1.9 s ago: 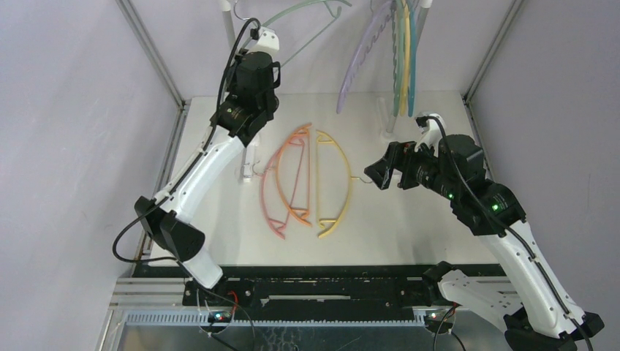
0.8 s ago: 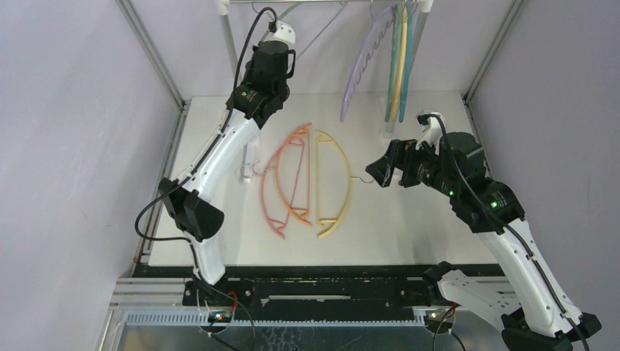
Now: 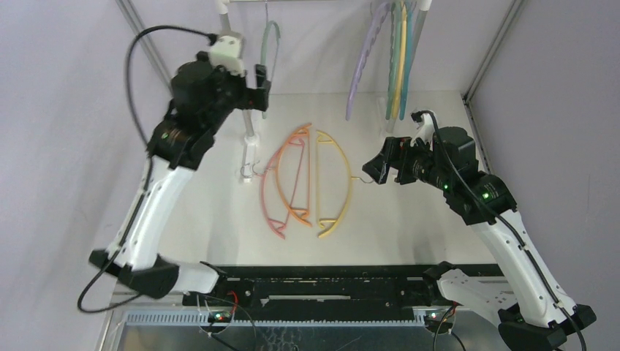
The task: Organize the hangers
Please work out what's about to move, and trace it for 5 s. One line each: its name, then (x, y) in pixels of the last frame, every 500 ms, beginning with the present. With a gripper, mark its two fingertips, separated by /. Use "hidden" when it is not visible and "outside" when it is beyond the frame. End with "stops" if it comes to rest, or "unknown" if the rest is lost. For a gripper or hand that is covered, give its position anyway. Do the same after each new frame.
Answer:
light green hanger: (270, 63) (274, 53) (264, 55) (269, 52) (274, 54) (275, 58) (274, 58) (279, 60) (283, 56) stops
plain yellow hanger: (332, 182) (332, 182) (332, 182) (332, 182) (332, 182) (332, 182) (332, 182) (331, 182) (329, 180) (318, 188) (314, 188)
robot's left gripper: (234, 74)/(269, 82) (237, 125)/(267, 128) (252, 167)/(275, 168) (255, 197)/(275, 194) (256, 198)/(276, 195) (256, 199)/(276, 195) (255, 200)/(275, 197) (257, 201)/(277, 199) (274, 189)/(294, 191) (286, 193)/(306, 196) (288, 198)/(308, 200)
robot's right gripper: (365, 166)/(390, 163) (364, 167)/(389, 163) (355, 173)/(380, 168) (350, 192)/(374, 186) (343, 206)/(359, 203) (341, 202)/(354, 202) (346, 192)/(357, 192) (350, 192)/(350, 192) (346, 182)/(346, 182) (337, 186)/(337, 186) (331, 185)/(331, 185)

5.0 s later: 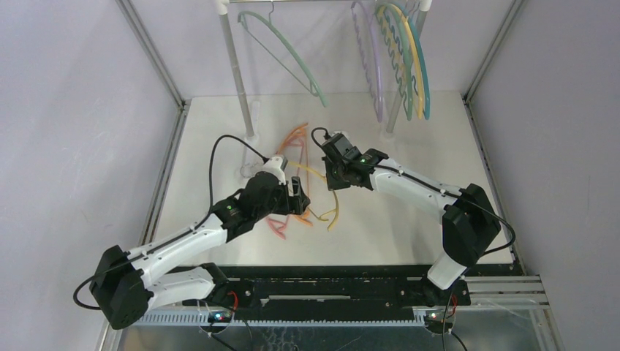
plain yellow hanger: (314, 188) (315, 185) (313, 185) (294, 176) (282, 171) (276, 164) (268, 157) (262, 158) (280, 170) (289, 176) (290, 178)
robot's left gripper: (288, 198)/(309, 200) (298, 197)/(310, 197) (300, 192)/(300, 192) (283, 184)/(283, 184) (274, 174)/(274, 174) (266, 170)/(266, 170) (261, 160)/(261, 160) (257, 169)/(257, 169) (271, 184)/(271, 184) (287, 179)/(287, 179) (256, 177)/(281, 172)
robot's right gripper: (331, 185)/(331, 185) (331, 187)/(331, 187) (330, 188)/(330, 188) (326, 204)/(345, 203) (298, 198)/(311, 201) (278, 207)/(288, 211) (269, 207)/(275, 210) (273, 212)/(273, 212) (302, 218)/(302, 218) (296, 215)/(296, 215) (304, 203)/(304, 203)

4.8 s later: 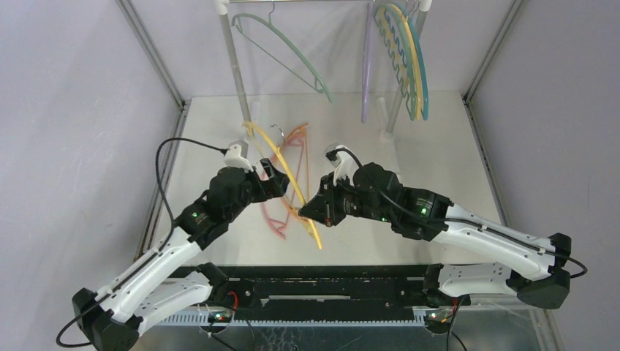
light green hanger: (283, 53) (280, 55) (278, 56) (278, 58) (277, 58) (291, 58) (298, 57) (313, 55) (332, 54) (351, 54) (361, 51)
plain yellow hanger: (288, 182) (296, 169) (281, 127) (266, 86) (254, 64) (265, 50) (276, 49) (297, 49) (316, 50) (333, 49) (343, 47)
robot's left gripper: (263, 181)/(288, 177) (243, 168)/(268, 163) (234, 175)/(261, 171) (228, 178)/(256, 175) (220, 181)/(248, 177) (213, 184)/(243, 179) (213, 184)/(242, 178) (218, 181)/(247, 175) (221, 181)/(249, 174) (225, 177)/(252, 168) (229, 175)/(256, 166)
robot's right gripper: (302, 210)/(302, 210) (308, 193)/(308, 193) (288, 155)/(288, 155) (273, 121)/(273, 121) (257, 89)/(257, 89) (272, 71)/(272, 71) (272, 73)/(272, 73) (304, 66)/(304, 66) (321, 72)/(321, 72) (349, 69)/(349, 69) (355, 81)/(366, 82)

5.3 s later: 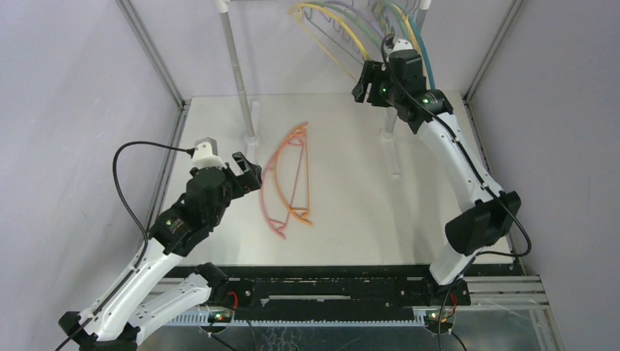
light green hanger: (356, 47) (363, 52) (365, 57) (362, 59) (358, 60) (357, 60) (354, 59) stops
plain yellow hanger: (341, 44) (351, 52) (348, 55) (349, 59) (346, 60) (341, 61) (339, 60) (337, 58) stops
orange hanger: (293, 174) (293, 174) (293, 174) (293, 174) (293, 174) (293, 174) (286, 158) (277, 137) (273, 112) (270, 88) (284, 52)
robot's left gripper: (231, 175)/(259, 167) (242, 182)/(269, 173) (254, 212)/(276, 202) (247, 212)/(268, 200) (235, 218)/(254, 204) (233, 221)/(252, 207) (230, 223)/(249, 209) stops
robot's right gripper: (356, 91)/(377, 94) (375, 93)/(403, 94) (333, 148)/(358, 137) (295, 182)/(313, 170) (278, 199)/(289, 191) (277, 208)/(288, 200) (286, 203)/(286, 203) (268, 160)/(268, 160) (257, 141)/(257, 141) (253, 109)/(253, 109) (260, 59)/(260, 59)

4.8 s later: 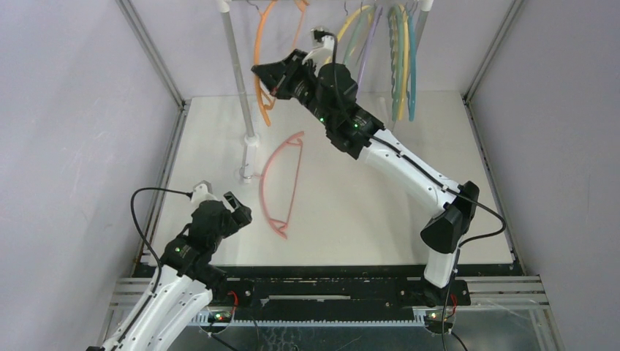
light green hanger: (351, 56) (351, 54) (354, 56) (364, 53) (360, 58) (357, 58) (360, 58) (356, 58) (359, 59) stops
plain yellow hanger: (335, 55) (339, 52) (345, 54) (352, 51) (352, 57) (350, 57) (344, 57) (346, 58) (351, 59) (356, 59) (357, 58)
orange hanger: (276, 53) (299, 49) (334, 57) (342, 53) (346, 58) (344, 59) (341, 58) (342, 58) (347, 59) (351, 60) (352, 58)
pink hanger: (280, 185) (281, 182) (282, 181) (282, 181) (282, 181) (282, 181) (282, 181) (282, 181) (281, 181) (280, 180) (282, 168)
green wavy hanger: (394, 61) (393, 60) (395, 60) (382, 56) (379, 59) (380, 60) (389, 60) stops
yellow wavy hanger: (403, 61) (401, 60) (403, 60) (391, 56) (387, 59) (388, 60) (397, 60) stops
blue wavy hanger: (412, 61) (408, 60) (410, 60) (398, 56) (394, 59) (396, 60) (404, 60) (409, 60) stops
robot's left gripper: (227, 221)/(248, 210) (227, 221)/(248, 210) (227, 221)/(249, 210) (232, 218)/(252, 206) (244, 219)/(261, 207) (250, 203)/(267, 195) (253, 208)/(270, 204) (258, 204)/(270, 202) (261, 201)/(261, 201) (255, 196)/(255, 196) (256, 189)/(256, 189)
robot's right gripper: (257, 67)/(257, 67) (276, 55)/(276, 55) (321, 61)/(321, 61) (327, 58)/(347, 72) (321, 106)/(347, 103) (332, 139)/(358, 129) (345, 151)/(371, 139) (350, 153)/(376, 143) (351, 155)/(377, 146) (341, 164)/(364, 155) (301, 178)/(321, 173)

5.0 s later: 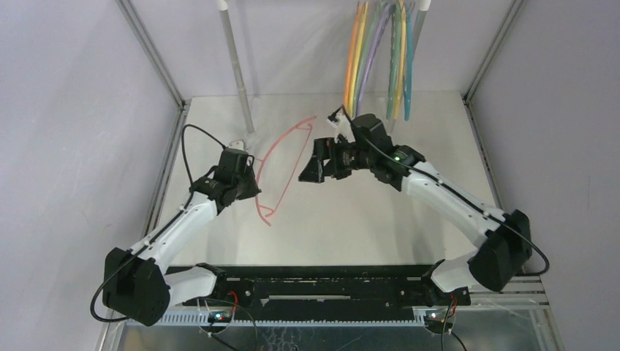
pink hanger: (282, 167) (281, 161) (273, 170) (262, 196) (262, 194) (263, 194) (263, 194) (263, 194) (263, 194) (267, 188) (274, 174)
robot's left gripper: (257, 189)/(257, 189) (255, 182)/(255, 182) (254, 180)/(254, 180) (251, 183)/(251, 183) (239, 203)/(248, 196) (238, 201)/(246, 194) (231, 204)/(251, 187) (231, 217)/(250, 204) (235, 214)/(251, 208) (243, 211)/(243, 211) (244, 186)/(244, 186)
robot's right gripper: (300, 178)/(319, 174) (280, 182)/(299, 182) (266, 176)/(273, 178) (269, 179)/(269, 179) (274, 190)/(286, 185) (282, 164)/(308, 153) (278, 167)/(304, 153) (281, 168)/(307, 152) (305, 171)/(330, 157) (316, 173)/(341, 160) (307, 179)/(330, 167)

